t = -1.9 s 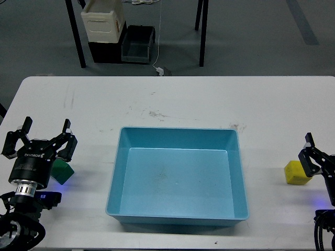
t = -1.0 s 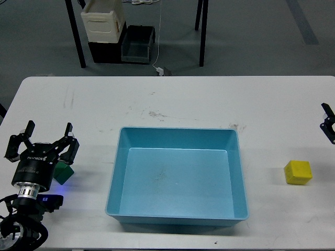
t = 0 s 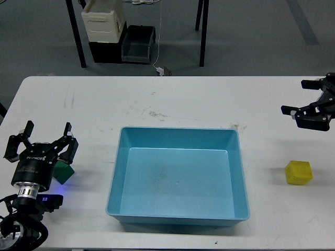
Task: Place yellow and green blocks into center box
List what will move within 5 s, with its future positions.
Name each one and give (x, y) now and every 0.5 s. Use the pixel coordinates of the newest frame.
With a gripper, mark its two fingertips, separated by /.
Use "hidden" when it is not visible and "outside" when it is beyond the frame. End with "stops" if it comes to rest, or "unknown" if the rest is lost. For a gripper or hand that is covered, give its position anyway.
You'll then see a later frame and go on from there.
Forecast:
yellow block: (298, 173) (298, 173) (298, 173) (298, 173) (299, 173) (299, 159) (298, 145) (269, 133) (198, 132) (194, 154) (201, 180)
left gripper: (30, 123)/(69, 124) (32, 124)/(70, 125) (32, 125)/(70, 126) (32, 126)/(69, 127) (31, 127)/(69, 128) (31, 128)/(69, 129) (31, 130)/(68, 130) (30, 130)/(67, 130) (26, 129)/(64, 128) (21, 127)/(59, 125) (16, 123)/(54, 122)
right gripper: (283, 110)/(303, 84) (290, 150)/(305, 122) (286, 177)/(298, 148) (276, 183)/(285, 155) (288, 188)/(297, 159) (290, 172)/(300, 147) (291, 155)/(304, 136) (264, 142)/(276, 123) (195, 144)/(202, 118) (189, 163)/(193, 136) (195, 184)/(197, 156)

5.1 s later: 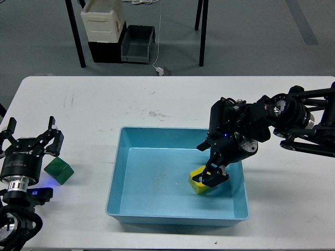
green block: (59, 170) (59, 170) (59, 170) (59, 170) (59, 170) (59, 170) (59, 170) (59, 170) (60, 170) (60, 133) (61, 69)
left gripper: (13, 119)/(52, 118) (0, 96)/(13, 93) (0, 65)/(5, 60) (15, 47)/(29, 43) (66, 87)/(84, 97) (67, 143)/(82, 169) (44, 150)/(59, 175) (44, 153)/(60, 177) (55, 156)/(69, 177) (55, 121)/(70, 139) (53, 58)/(69, 74)
right gripper: (194, 179)/(198, 148) (151, 101)/(167, 78) (153, 60)/(169, 49) (253, 45)/(266, 25) (304, 67)/(322, 50) (332, 96)/(334, 90) (333, 100)/(334, 96) (333, 102)/(334, 98) (334, 104)/(334, 100) (334, 105)/(334, 102) (334, 106)/(334, 103)

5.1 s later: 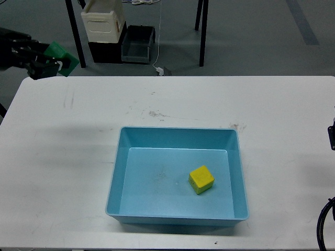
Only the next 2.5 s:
green block: (61, 59) (118, 101) (167, 164) (173, 182) stops
left gripper: (52, 48)/(69, 63) (113, 89)/(124, 108) (169, 152)/(171, 173) (166, 137)/(168, 163) (157, 46)/(165, 34) (52, 0)/(96, 24)
right gripper: (334, 106)/(334, 103) (334, 107)/(334, 104) (334, 108)/(334, 105) (332, 105)/(334, 101) (306, 85)/(334, 79) (296, 80)/(334, 75)

